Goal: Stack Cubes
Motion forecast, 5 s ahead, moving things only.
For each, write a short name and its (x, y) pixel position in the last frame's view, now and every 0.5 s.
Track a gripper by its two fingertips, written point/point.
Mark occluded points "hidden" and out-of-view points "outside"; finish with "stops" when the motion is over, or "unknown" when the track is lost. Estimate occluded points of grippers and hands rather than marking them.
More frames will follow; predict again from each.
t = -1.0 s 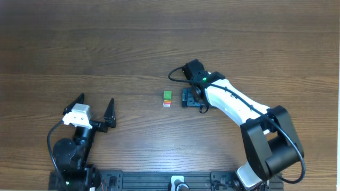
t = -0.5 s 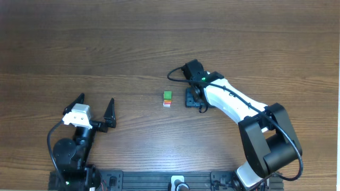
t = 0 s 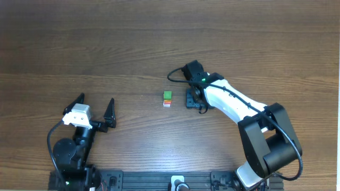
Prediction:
robot's right gripper: (192, 102)/(204, 103) (192, 103)/(202, 103) (194, 103)/(199, 104) (196, 97)/(200, 97) (169, 90)/(173, 90) (166, 94)/(170, 94) (165, 94)/(169, 94) (165, 94)/(169, 94) (164, 93)/(171, 94) (157, 93)/(177, 94) (164, 79)/(190, 80)

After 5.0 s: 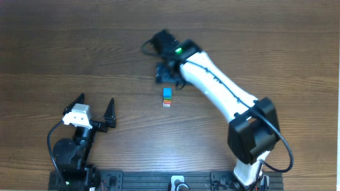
robot's right gripper: (164, 79)/(190, 80) (213, 53)/(240, 58) (235, 83)/(261, 90) (230, 98)/(256, 101) (228, 102)/(254, 102) (229, 99)/(257, 98) stops

